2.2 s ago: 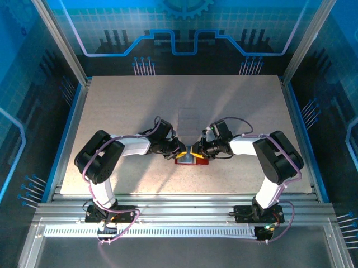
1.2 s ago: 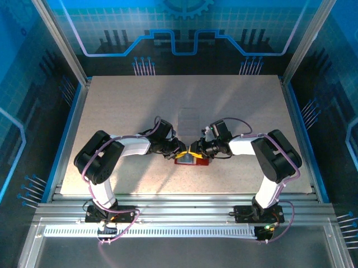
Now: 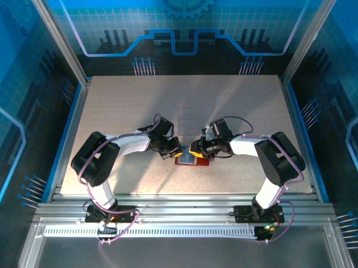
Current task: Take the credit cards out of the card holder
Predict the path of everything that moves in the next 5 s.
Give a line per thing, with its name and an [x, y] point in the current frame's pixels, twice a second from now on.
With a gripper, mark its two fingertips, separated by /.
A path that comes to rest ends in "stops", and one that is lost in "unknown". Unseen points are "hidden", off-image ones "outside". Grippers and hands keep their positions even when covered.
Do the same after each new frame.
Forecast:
blue credit card: [188, 155] [188, 155] [188, 155] [188, 155] [189, 155] [189, 155] [190, 155] [192, 155] [197, 154] stops
robot's right gripper: [189, 151]/[193, 153] [189, 152]/[193, 155] [191, 153]/[195, 155] [192, 151]/[196, 154] [193, 154]/[197, 156] [193, 155]/[196, 157] [195, 156]/[196, 156] [196, 156]/[197, 156] [203, 155]/[203, 155] [204, 154]/[204, 155] [202, 152]/[203, 153]

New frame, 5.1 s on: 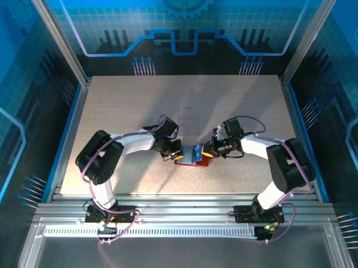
blue credit card: [198, 153] [198, 153] [199, 151] [201, 143] [197, 133] [191, 125] [190, 120] [190, 124] stops
robot's left gripper: [181, 157]/[182, 157] [181, 157]/[182, 157] [181, 157]/[182, 156] [180, 150]/[183, 148] [169, 147]/[172, 145] [163, 148]/[165, 146] stops
robot's right gripper: [202, 152]/[203, 153] [201, 151]/[202, 152] [202, 151]/[202, 151] [205, 141]/[205, 141] [198, 132]/[198, 132] [193, 123]/[193, 123] [191, 118]/[191, 118] [190, 124]/[190, 124] [190, 129]/[190, 126] [190, 125]/[190, 121] [189, 122]/[189, 117]

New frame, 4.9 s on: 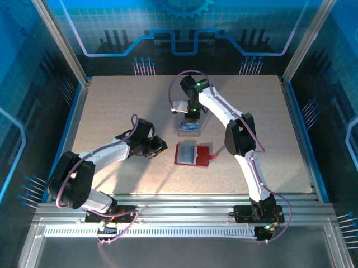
robot's left gripper: [164, 150]/[166, 148] [164, 150]/[166, 148] [165, 150]/[167, 148] [169, 149]/[171, 147] [174, 149]/[176, 148] [176, 152]/[178, 151] [176, 155]/[177, 154] stops
robot's right gripper: [189, 122]/[189, 118] [189, 123]/[190, 118] [189, 122]/[190, 116] [188, 127]/[191, 124] [185, 138]/[188, 138] [184, 146]/[187, 147] [185, 150]/[188, 151] [185, 154]/[189, 155] [186, 155]/[190, 156] [187, 155]/[192, 156] [188, 155]/[193, 156]

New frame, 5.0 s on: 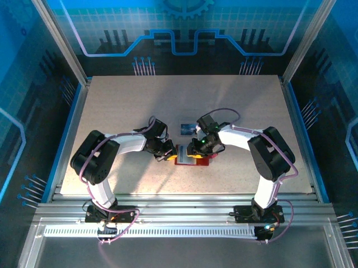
robot's left gripper: [175, 157]/[176, 156] [177, 154]/[179, 152] [182, 153]/[185, 151] [182, 155]/[186, 152] [183, 154]/[188, 151] [182, 154]/[188, 150] [181, 154]/[187, 150] [181, 154]/[188, 149] [181, 155]/[188, 149] [181, 154]/[188, 149] [185, 151]/[191, 146]
robot's right gripper: [188, 155]/[193, 156] [189, 156]/[194, 157] [189, 156]/[193, 158] [189, 156]/[194, 158] [189, 156]/[194, 158] [189, 156]/[194, 158] [189, 156]/[193, 158] [189, 156]/[193, 157] [190, 157]/[193, 157] [189, 156]/[191, 157] [194, 150]/[198, 151]

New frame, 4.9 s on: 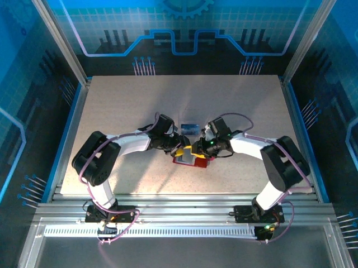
robot's left gripper: [184, 152]/[190, 147] [193, 150]/[200, 146] [201, 154]/[209, 149] [200, 150]/[207, 145] [188, 143]/[194, 137] [182, 145]/[188, 139] [177, 145]/[183, 140] [176, 148]/[178, 146] [174, 152]/[176, 150] stops
robot's right gripper: [191, 153]/[195, 155] [205, 146]/[209, 148] [211, 150]/[216, 152] [210, 156]/[214, 158] [207, 155]/[211, 158] [200, 148]/[203, 149] [202, 139]/[205, 140] [184, 147]/[187, 149] [181, 150]/[184, 151] stops

